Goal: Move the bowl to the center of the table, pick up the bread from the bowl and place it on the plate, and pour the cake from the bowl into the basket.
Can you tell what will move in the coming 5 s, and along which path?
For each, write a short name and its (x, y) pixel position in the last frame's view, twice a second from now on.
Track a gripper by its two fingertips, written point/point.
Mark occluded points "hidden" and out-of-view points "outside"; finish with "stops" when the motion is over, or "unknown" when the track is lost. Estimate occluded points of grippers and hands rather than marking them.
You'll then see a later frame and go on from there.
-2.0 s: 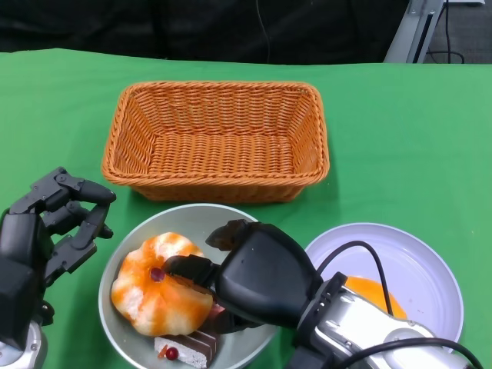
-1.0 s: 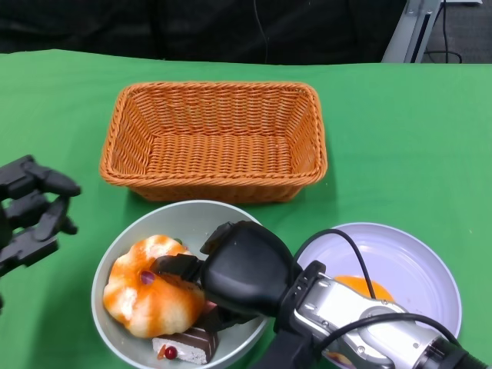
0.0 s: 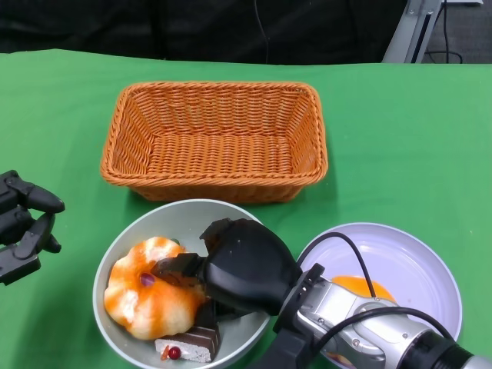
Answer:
orange and white twisted bread: (155, 288) (155, 278) (155, 269) (158, 256) (162, 242) (214, 301) (221, 316) stops
left gripper: (53, 213)/(65, 207) (54, 213)/(66, 207) (55, 214)/(67, 207) (56, 213)/(67, 206) (56, 211)/(67, 204) (69, 218)/(73, 187) (76, 214)/(70, 172) (78, 214)/(72, 172) (82, 219)/(77, 178) (88, 219)/(84, 179) (91, 219)/(87, 180)
right gripper: (194, 315)/(151, 271) (195, 306)/(153, 260) (196, 297)/(154, 250) (202, 285)/(160, 238) (209, 271)/(167, 225) (224, 241)/(196, 225) (268, 254)/(245, 243) (263, 292)/(223, 253) (240, 294)/(198, 222) (229, 291)/(192, 232) (224, 304)/(195, 259)

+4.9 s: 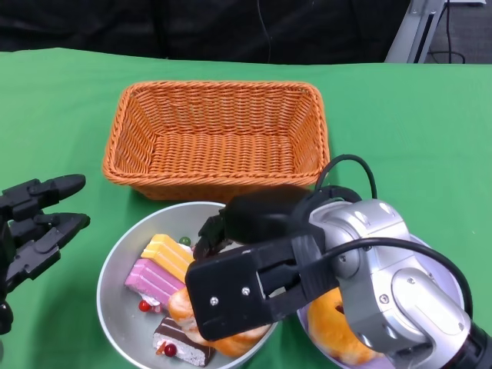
orange and white twisted bread: (221, 316) (221, 317) (221, 318) (222, 318) (227, 314) (228, 313) (228, 313) (228, 313) (227, 302) (228, 297) (229, 297)
left gripper: (90, 219)/(85, 180) (93, 220)/(91, 183) (94, 221)/(95, 187) (94, 221)/(96, 188) (92, 219)/(95, 188) (91, 218)/(95, 188) (91, 218)/(94, 187) (91, 219)/(93, 187) (91, 221)/(94, 191) stops
right gripper: (224, 302)/(194, 255) (220, 312)/(196, 269) (212, 322)/(196, 272) (211, 329)/(196, 273) (214, 322)/(197, 276) (215, 320)/(197, 277) (215, 320)/(197, 277) (215, 318)/(196, 276) (200, 291)/(180, 265) (196, 276)/(178, 262) (201, 282)/(179, 258)

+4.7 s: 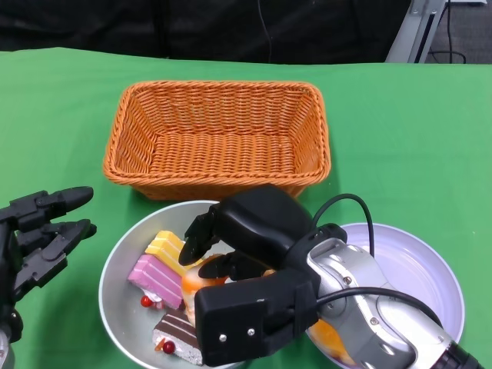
orange and white twisted bread: (229, 297) (229, 297) (229, 297) (229, 297) (230, 297) (231, 297) (231, 295) (228, 295) (227, 295) (224, 293) (221, 291)
right gripper: (198, 274)/(181, 263) (204, 287)/(178, 255) (209, 301)/(175, 248) (214, 312)/(175, 243) (219, 314)/(188, 249) (222, 314)/(197, 255) (216, 305)/(187, 260) (213, 300)/(177, 262) (211, 298)/(177, 269) (205, 296)/(173, 267) (194, 286)/(165, 260)

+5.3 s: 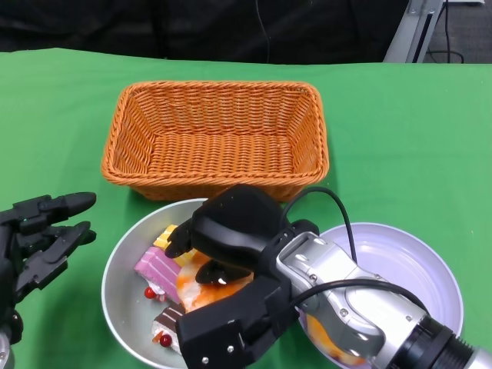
left gripper: (90, 223)/(96, 197) (91, 224)/(97, 199) (92, 225)/(97, 200) (93, 226)/(97, 200) (99, 227)/(104, 201) (103, 228)/(109, 202) (104, 224)/(110, 198) (107, 208)/(114, 182) (111, 193)/(119, 166) (116, 197)/(124, 170) (122, 198)/(130, 172)
right gripper: (196, 279)/(167, 255) (194, 268)/(166, 244) (192, 261)/(163, 235) (191, 261)/(157, 228) (222, 301)/(179, 245) (242, 338)/(195, 267) (240, 347)/(196, 275) (241, 335)/(199, 263) (240, 324)/(201, 253) (231, 339)/(187, 266) (224, 355)/(179, 283)

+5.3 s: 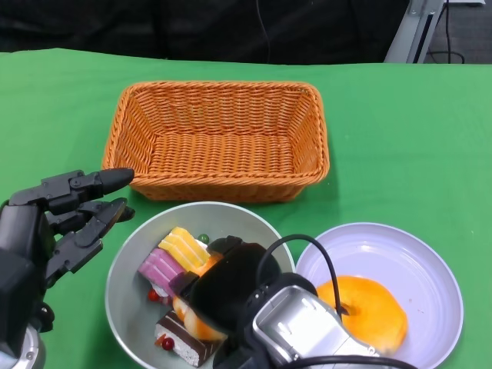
orange and white twisted bread: (218, 297) (220, 296) (225, 280) (233, 261) (239, 243) (244, 223) (250, 203) (316, 212) (370, 232) (383, 258) (397, 283)
grey bowl: (201, 288) (201, 287) (204, 278) (204, 269) stops
chocolate cake slice: (187, 337) (188, 334) (192, 317) (190, 309) stops
purple striped cake slice: (165, 276) (166, 275) (171, 263) (174, 253) stops
yellow striped cake slice: (185, 251) (186, 251) (193, 240) (196, 231) stops
left gripper: (126, 199)/(135, 174) (126, 203)/(135, 178) (126, 205)/(134, 180) (123, 207)/(131, 181) (119, 208)/(126, 183) (114, 209)/(122, 184) (109, 210)/(117, 186) (97, 208)/(105, 183) (85, 205)/(94, 181) (79, 204)/(88, 179) (72, 202)/(83, 177)
right gripper: (216, 362)/(172, 287) (219, 355)/(174, 286) (223, 331)/(179, 273) (220, 305)/(185, 256) (221, 283)/(191, 237) (227, 262)/(198, 214) (233, 240)/(205, 191) (292, 240)/(269, 197) (341, 249)/(323, 214) (355, 265)/(340, 237) (369, 282)/(357, 260)

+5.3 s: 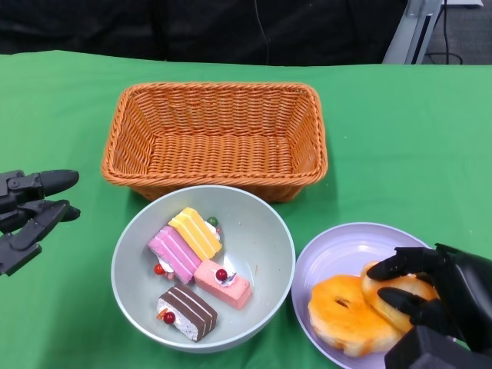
orange and white twisted bread: (404, 298) (410, 302) (416, 306) (421, 309) (422, 310) (422, 310) (422, 310) (421, 310) (419, 310) stops
left gripper: (68, 201)/(79, 176) (70, 205)/(81, 180) (71, 209)/(82, 183) (73, 212)/(84, 186) (75, 213)/(86, 187) (83, 333)/(90, 284) (90, 364)/(140, 306) (114, 363)/(167, 327) (129, 363)/(178, 337) (138, 363)/(188, 335) (143, 362)/(192, 331)
right gripper: (377, 292)/(367, 274) (372, 292)/(364, 254) (367, 292)/(361, 234) (361, 286)/(357, 215) (352, 255)/(345, 197) (375, 237)/(362, 222) (382, 231)/(370, 225) (372, 234)/(360, 228) (363, 242)/(348, 237) (359, 247)/(344, 243) (358, 249)/(344, 244)

